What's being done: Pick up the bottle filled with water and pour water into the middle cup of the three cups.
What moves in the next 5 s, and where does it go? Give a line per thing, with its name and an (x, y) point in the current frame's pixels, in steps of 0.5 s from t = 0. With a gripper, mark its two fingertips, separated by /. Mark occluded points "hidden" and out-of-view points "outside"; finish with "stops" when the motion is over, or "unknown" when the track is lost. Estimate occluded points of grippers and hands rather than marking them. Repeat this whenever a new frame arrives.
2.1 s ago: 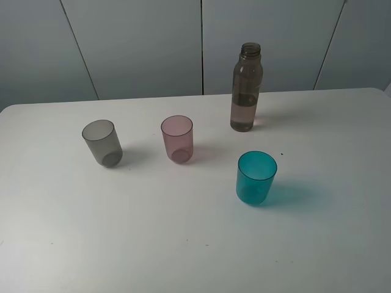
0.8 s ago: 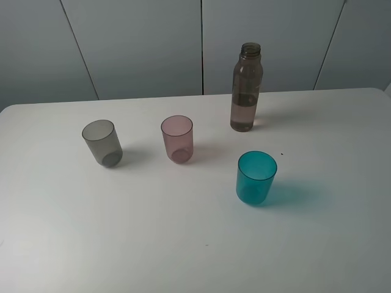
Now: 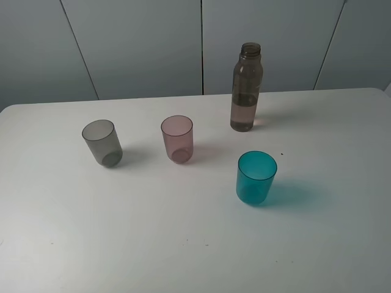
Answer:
black robot gripper: outside outside outside outside (325, 87)/(327, 76) (274, 107)/(279, 101) (262, 108)/(269, 101) (252, 106)/(262, 100) (252, 101)/(264, 96) (247, 102)/(261, 96) (241, 104)/(259, 95)

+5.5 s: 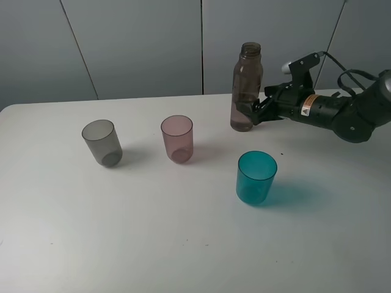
brown translucent bottle: (246, 89) (246, 89) (246, 89) (246, 89) (246, 89) (246, 89) (246, 89) (245, 89) (244, 87) (234, 73) (220, 72)
black robot gripper: (236, 106)/(257, 95) (229, 105)/(250, 93) (225, 106)/(247, 94) (222, 101)/(245, 90) (221, 99)/(244, 89) (220, 99)/(243, 89) (222, 98)/(243, 89) (224, 97)/(242, 89) (222, 95)/(241, 87) (216, 85)/(234, 74) (207, 85)/(221, 69)

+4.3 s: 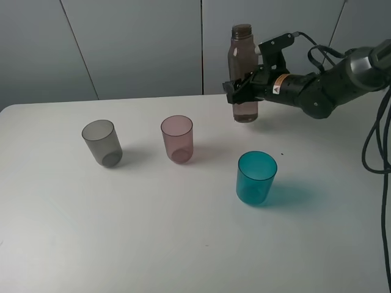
brown translucent bottle: (243, 75) (219, 70) (222, 75) (224, 80) (222, 83) (220, 85) stops
black robot gripper: (223, 85)/(242, 78) (205, 84)/(221, 68) (210, 88)/(222, 69) (215, 93)/(222, 70) (216, 96)/(220, 72) (217, 99)/(218, 74) (219, 100)/(217, 75) (222, 100)/(215, 75) (223, 100)/(215, 76) stops

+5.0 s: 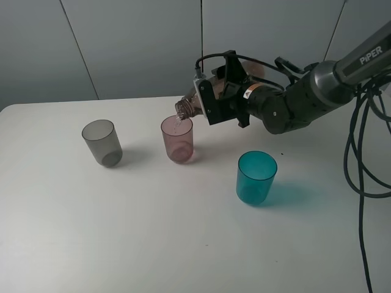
brown translucent bottle: (222, 87) (222, 87) (223, 86) (223, 83) (221, 80) (217, 77) (213, 74) (211, 69) (238, 63) (267, 68) (274, 76)
black robot gripper: (225, 100)/(214, 76) (226, 99)/(213, 76) (227, 97)/(212, 76) (228, 95)/(211, 74) (227, 91)/(208, 73) (224, 87)/(204, 71) (221, 84)/(200, 69) (212, 82)/(203, 61) (224, 78)/(238, 61) (244, 79)/(265, 71) (250, 85)/(270, 78)

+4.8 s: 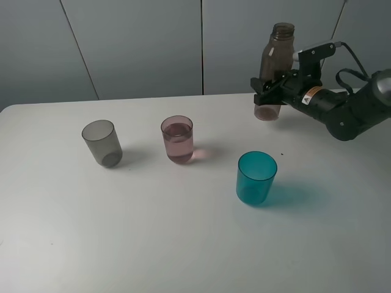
brown translucent bottle: (276, 73) (272, 79) (268, 85) (267, 90) stops
black robot gripper: (251, 82)/(271, 75) (248, 88)/(268, 80) (246, 93)/(265, 86) (243, 99)/(265, 91) (246, 108)/(273, 99) (283, 96)/(302, 87) (348, 56)/(352, 44) outside outside outside outside

